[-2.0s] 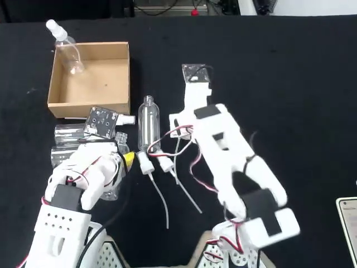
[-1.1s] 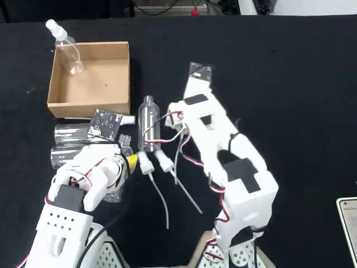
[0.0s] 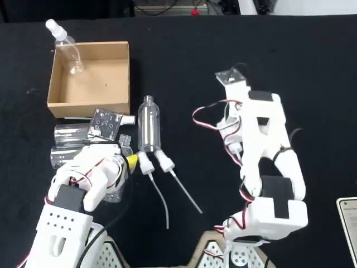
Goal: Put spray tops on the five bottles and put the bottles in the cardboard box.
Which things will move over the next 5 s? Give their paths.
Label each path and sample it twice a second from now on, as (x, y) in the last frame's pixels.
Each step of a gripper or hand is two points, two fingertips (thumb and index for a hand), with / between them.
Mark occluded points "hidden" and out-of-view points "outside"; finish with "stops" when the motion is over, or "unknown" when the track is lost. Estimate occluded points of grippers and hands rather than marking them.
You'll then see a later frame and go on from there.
clear plastic bottle: (118, 169) (118, 169) (124, 162) (130, 154) (133, 152) (133, 150) stops
white spray top with tube: (235, 150) (237, 153) (220, 128) (203, 104) (171, 79) (154, 70) (150, 70) (148, 86) (147, 106) (140, 117) (138, 122)
left gripper: (112, 150)/(138, 155) (112, 150)/(138, 155) (118, 143)/(144, 151) (125, 136)/(150, 147) (126, 135)/(151, 146) (125, 133)/(151, 144) (125, 132)/(151, 141) stops
right gripper: (228, 141)/(239, 137) (228, 143)/(239, 139) (211, 114)/(225, 113) (193, 86)/(211, 87) (162, 62)/(183, 61) (146, 52)/(168, 52) (142, 52)/(164, 53) (141, 69)/(161, 70) (140, 90)/(160, 90) (134, 102)/(153, 100) (131, 109)/(150, 105)

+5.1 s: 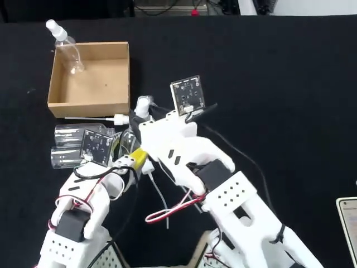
clear plastic bottle: (133, 147) (133, 148) (134, 150) (138, 149) (139, 147) (138, 144) (137, 141) (139, 143) (143, 146) (145, 149) (145, 149)
white spray top with tube: (138, 123) (137, 128) (137, 132) (139, 129) (142, 127) (140, 122) (138, 118) (140, 120) (144, 124) (145, 128) (145, 128)
left gripper: (123, 132)/(150, 143) (124, 134)/(150, 145) (126, 136)/(151, 150) (128, 130)/(153, 144) (130, 127)/(155, 141) (128, 125)/(154, 138) (127, 124)/(154, 135) (128, 126)/(156, 135) (132, 130)/(159, 140) (135, 132)/(161, 143) (134, 132)/(161, 143)
right gripper: (131, 110)/(150, 106) (129, 115)/(148, 110) (129, 121)/(148, 115) (131, 118)/(151, 111) (134, 116)/(155, 108) (141, 119)/(162, 112) (157, 106)/(172, 101) (163, 94)/(172, 90) (146, 103)/(159, 98) (140, 109)/(154, 104) (145, 110)/(155, 105)

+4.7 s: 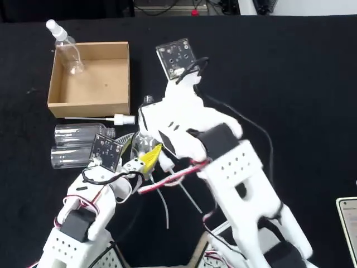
clear plastic bottle: (145, 149) (144, 149) (144, 149) (132, 141) (116, 132) (96, 114) (100, 97) (103, 89) (103, 89) (104, 83) (105, 80)
white spray top with tube: (146, 128) (145, 128) (145, 128) (130, 120) (111, 109) (87, 91) (93, 69) (98, 63) (97, 64) (96, 58) (99, 57)
left gripper: (135, 132)/(162, 143) (133, 132)/(160, 143) (134, 132)/(160, 144) (119, 124)/(147, 133) (100, 114)/(131, 118) (78, 98)/(110, 98) (83, 78)/(115, 78) (87, 71)/(118, 71) (86, 71)/(117, 71) (86, 64)/(117, 63) (89, 62)/(119, 62)
right gripper: (139, 112)/(154, 107) (148, 109)/(156, 104) (138, 115)/(152, 109) (149, 118)/(161, 113) (164, 120)/(173, 117) (172, 125)/(178, 122) (170, 130)/(176, 127) stops

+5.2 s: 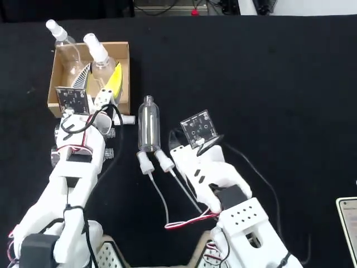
clear plastic bottle: (107, 80) (107, 65) (113, 52) (108, 50) (109, 51) (112, 52) (114, 53) stops
white spray top with tube: (100, 58) (100, 42) (107, 31) (102, 31) (103, 32) (107, 34) (110, 35) (111, 36) (112, 35) stops
left gripper: (91, 63)/(120, 63) (91, 48)/(120, 48) (98, 36)/(126, 36) (93, 35)/(119, 34) (95, 36)/(120, 35) (98, 37)/(122, 37) (101, 39)/(125, 38) (103, 39)/(127, 38) (103, 39)/(129, 39) stops
hand on the left: outside outside (70, 267)/(78, 253) (89, 267)/(84, 260) (97, 262)/(89, 254) (102, 255)/(94, 244) (106, 250)/(98, 237) (106, 250)/(97, 236) (105, 250)/(102, 235) (103, 250)/(99, 235) (103, 250)/(100, 234)

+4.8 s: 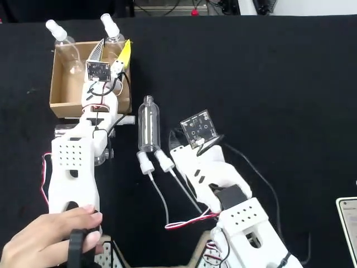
left gripper: (104, 39)/(129, 39) (105, 41)/(133, 42) (105, 41)/(137, 44) (99, 44)/(134, 48) (93, 49)/(129, 51) (86, 53)/(124, 55) (62, 92)/(103, 99) (22, 124)/(57, 132) (55, 142)/(85, 165) (77, 144)/(98, 169) (85, 142)/(100, 170)
hand on the left: (103, 250)/(99, 235) (103, 250)/(100, 233) (93, 253)/(87, 240) outside outside outside outside outside outside outside outside

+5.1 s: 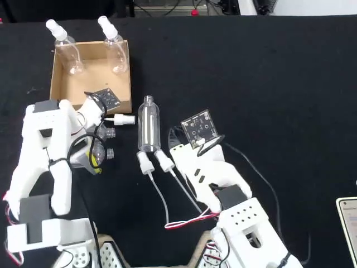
clear plastic bottle: (81, 156) (81, 158) (80, 171) (88, 184) (89, 185) (89, 182) (87, 167) (90, 157) (91, 159) (93, 156) (94, 157)
clear plastic bottle: (83, 134) (84, 127) stops
left gripper: (85, 143)/(100, 173) (87, 142)/(102, 174) (83, 156)/(93, 180) (91, 169)/(101, 194) (96, 171)/(108, 197) (94, 169)/(107, 191) (88, 153)/(105, 170) (85, 142)/(108, 148) (82, 141)/(109, 142) stops
right gripper: (170, 129)/(176, 127) (170, 129)/(176, 127) (170, 129)/(176, 127) (170, 129)/(176, 127) (170, 129)/(176, 127) (170, 129)/(176, 127) (170, 130)/(176, 128) (157, 144)/(163, 141) (153, 152)/(160, 148) (153, 153)/(161, 148) (153, 159)/(166, 151)

